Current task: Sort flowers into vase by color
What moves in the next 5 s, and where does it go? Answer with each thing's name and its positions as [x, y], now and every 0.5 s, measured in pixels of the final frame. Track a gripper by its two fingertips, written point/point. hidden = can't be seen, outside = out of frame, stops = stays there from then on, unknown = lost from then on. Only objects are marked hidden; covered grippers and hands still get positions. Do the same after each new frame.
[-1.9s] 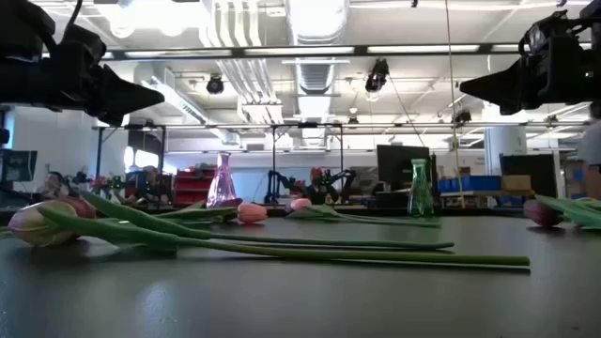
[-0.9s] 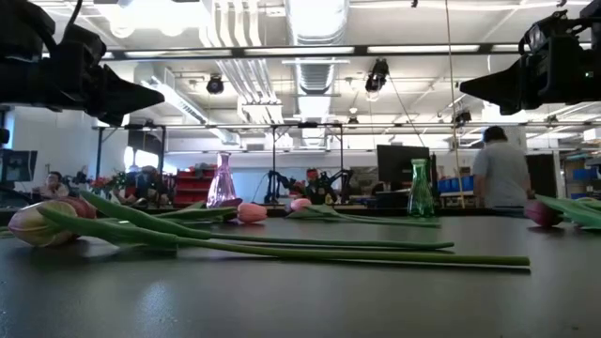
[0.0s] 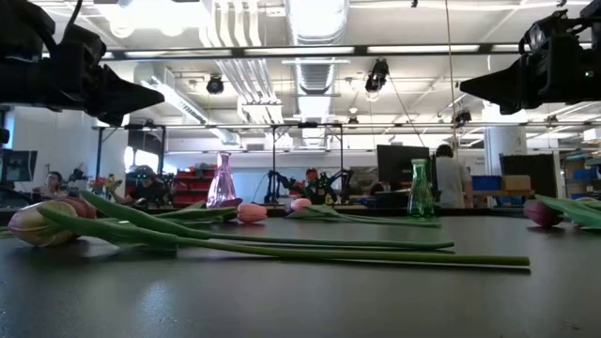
dark red tulip: [584, 215] [584, 215] [584, 215] [584, 215] [584, 216] [584, 217] [587, 218] [504, 193] [354, 106] [285, 84] [247, 69]
left gripper: [164, 97]/[163, 100] [164, 97]/[163, 100] [164, 97]/[163, 100] [164, 97]/[164, 99] [165, 96]/[164, 99] [165, 96]/[164, 99] [165, 93]/[164, 96] [164, 92]/[163, 96] [171, 79]/[170, 83] [194, 70]/[193, 78] [239, 54]/[236, 69]
right gripper: [459, 85]/[460, 89] [465, 63]/[466, 68] [468, 110]/[471, 114] [482, 150]/[489, 153] [513, 179]/[524, 181] [544, 209]/[560, 209] [561, 221]/[569, 221] [463, 168]/[468, 168] [339, 75]/[342, 78] [273, 37]/[276, 41] [239, 10]/[241, 15]

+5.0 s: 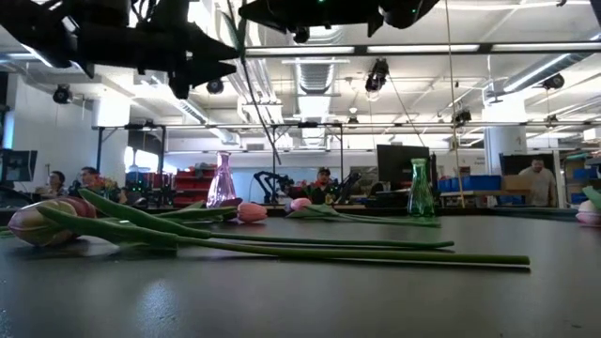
dark red tulip: [247, 69] [246, 51] [243, 52] [237, 62] [236, 62] [236, 62] [233, 78] [232, 100] [230, 119] [227, 129] [227, 134]
left gripper: [239, 54]/[236, 69] [250, 41]/[248, 56] [253, 41]/[252, 49] [245, 55]/[244, 60] [243, 55]/[242, 60] [242, 55]/[240, 59] [239, 71]/[238, 74] [239, 92]/[237, 95] [237, 112]/[235, 115] [234, 122]/[231, 126] [223, 117]/[216, 122]
right gripper: [239, 10]/[241, 15] [239, 0]/[242, 4] [240, 5]/[246, 7] [251, 24]/[261, 21] [284, 30]/[292, 29] [316, 35]/[322, 38] [326, 35]/[331, 38] [328, 38]/[333, 40] [330, 46]/[334, 49] [333, 56]/[337, 60] [336, 75]/[345, 78]

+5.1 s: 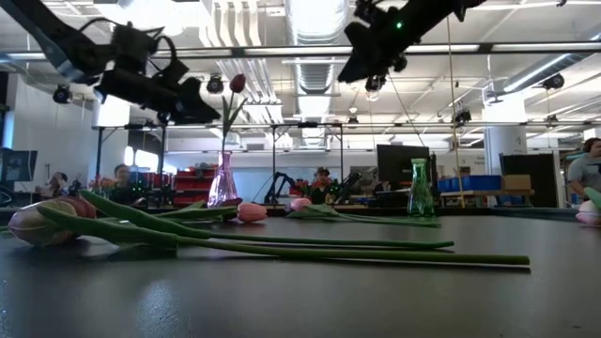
dark red tulip: [227, 135] [217, 142] [220, 144] stops
pink tulip: [355, 216] [355, 216] [356, 217] [359, 180] [362, 118] [397, 68] [404, 78] [411, 95] [417, 115] [423, 131] [427, 135]
green glass vase: [421, 190] [421, 190] [421, 190] [421, 190] [421, 190] [421, 190] [421, 190] [426, 190] [432, 190] [440, 190] [448, 190]
left gripper: [221, 115]/[212, 120] [208, 105]/[199, 111] [200, 112]/[193, 119] stops
right gripper: [337, 80]/[347, 82] [319, 169]/[332, 172] [315, 206]/[333, 207] [324, 172]/[338, 172] [339, 101]/[347, 104] [384, 51]/[393, 54] [388, 63]/[396, 65] [392, 82]/[400, 83] [397, 103]/[404, 102] [400, 119]/[409, 117] [399, 115]/[416, 111]

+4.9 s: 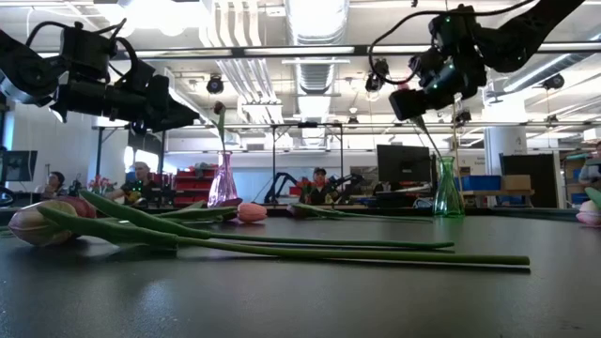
dark red tulip: [184, 213] [184, 213] [184, 213] [184, 213] [184, 213] [185, 203] [202, 150] [218, 97] [227, 80] [229, 89] [230, 103]
left gripper: [199, 115]/[193, 122] [199, 116]/[193, 123] [206, 120]/[202, 125] [192, 156]/[186, 158] [185, 198]/[175, 202] [190, 202]/[186, 203] [208, 141]/[203, 143] [225, 80]/[220, 82] [233, 61]/[228, 64] [235, 70]/[231, 73] [237, 84]/[233, 87]
right gripper: [398, 118]/[414, 115] [404, 102]/[423, 98] [430, 95]/[441, 92] [433, 106]/[444, 102] [436, 112]/[446, 108] stops

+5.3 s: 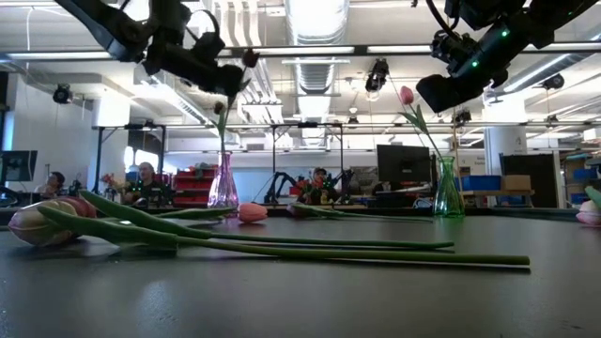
dark red tulip: [231, 111] [227, 126] [225, 133] [232, 143] [231, 144] hidden hidden [231, 144] stops
pale pink and cream tulip: [221, 241] [221, 241] [221, 241] [221, 241] [221, 241] [221, 241] [220, 223] [218, 199] [275, 101] [339, 68] [401, 56]
left gripper: [239, 92]/[234, 95] [230, 110]/[224, 112] [231, 115]/[218, 116] [223, 102]/[215, 107] [210, 92]/[204, 97] [206, 84]/[200, 90] [206, 82]/[199, 89] [206, 82]/[199, 89] [206, 82]/[199, 89] [207, 85]/[201, 92] [209, 88]/[204, 96]
right gripper: [436, 112]/[446, 108] [434, 111]/[445, 107] [421, 103]/[430, 101] [366, 88]/[378, 92] [288, 103]/[296, 109] [169, 166]/[201, 170] [150, 185]/[176, 188] [158, 190]/[170, 191] [240, 98]/[250, 100] [314, 59]/[324, 60] [382, 39]/[392, 38]

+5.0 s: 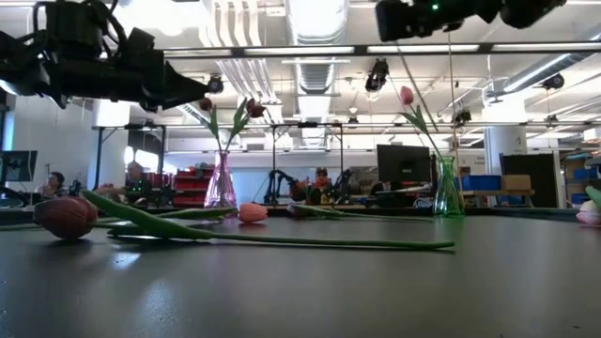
pale pink and cream tulip: [401, 56] [425, 74] [424, 87] [428, 110] [436, 138] stops
left gripper: [209, 88]/[204, 96] [209, 88]/[204, 96] [211, 88]/[205, 95] [219, 107]/[210, 114] [220, 110]/[211, 116] [219, 111]/[211, 117] [218, 119]/[211, 125] [212, 125]/[205, 130] [202, 130]/[197, 132] [201, 132]/[196, 135] [199, 136]/[194, 140]
right gripper: [382, 39]/[392, 38] [402, 66]/[411, 65] [399, 84]/[408, 83] [402, 106]/[410, 103] [414, 130]/[423, 126] [410, 126]/[427, 120] [425, 108]/[438, 103] [399, 114]/[410, 111] [342, 137]/[355, 137] [314, 178]/[328, 178] [306, 211]/[319, 210]

